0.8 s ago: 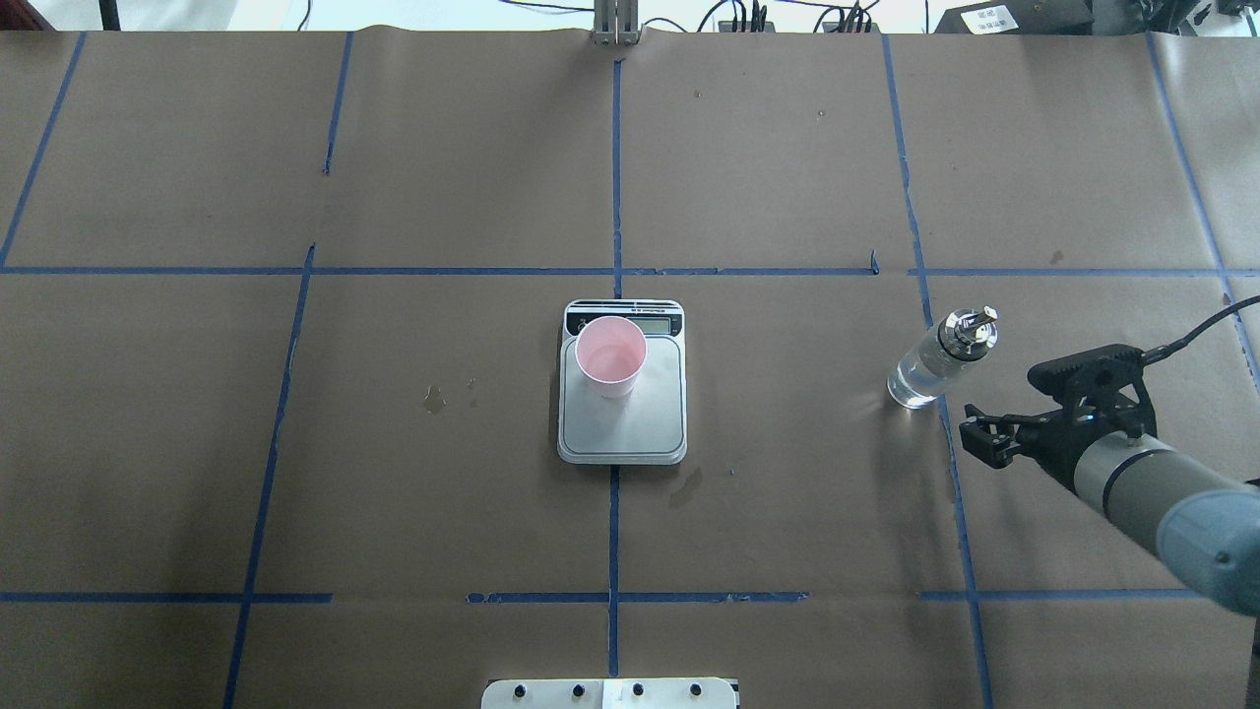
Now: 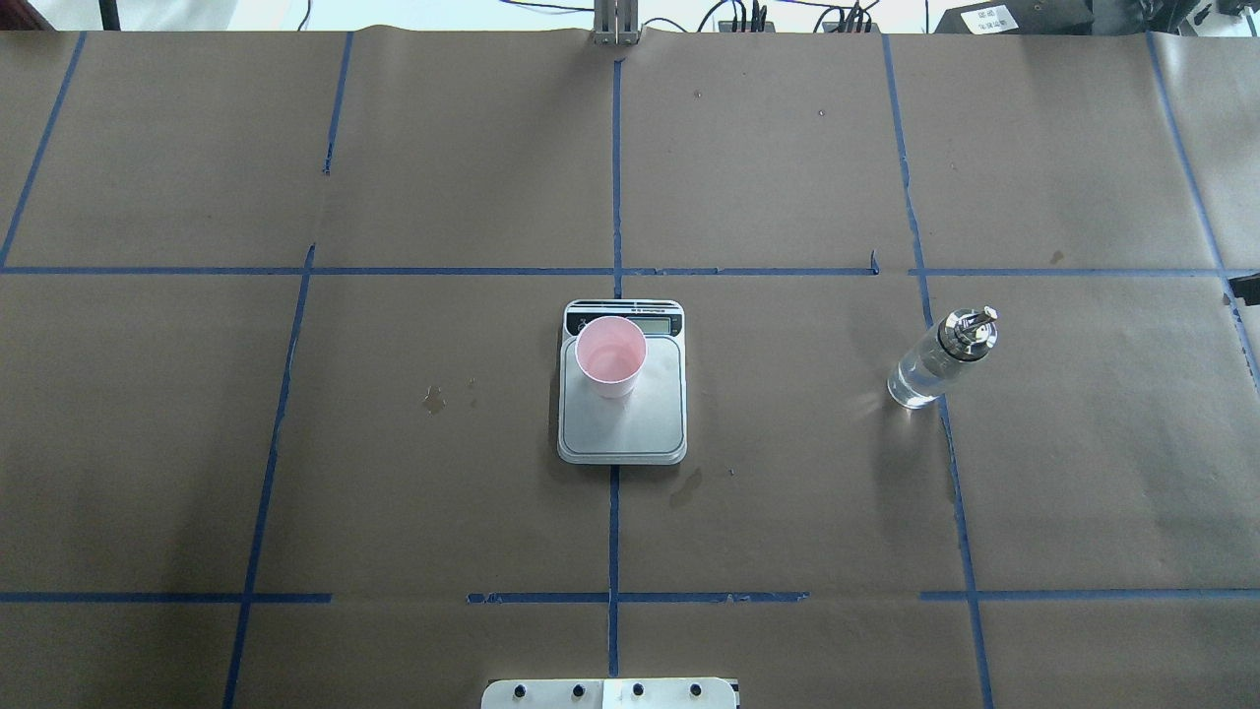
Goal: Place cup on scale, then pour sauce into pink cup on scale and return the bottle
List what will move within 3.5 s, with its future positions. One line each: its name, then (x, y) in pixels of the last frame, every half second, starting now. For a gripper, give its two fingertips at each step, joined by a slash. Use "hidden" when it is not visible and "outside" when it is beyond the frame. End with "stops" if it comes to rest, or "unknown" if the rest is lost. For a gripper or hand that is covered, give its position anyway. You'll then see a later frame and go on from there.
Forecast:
robot's right gripper: (1241, 283)/outside outside outside stops

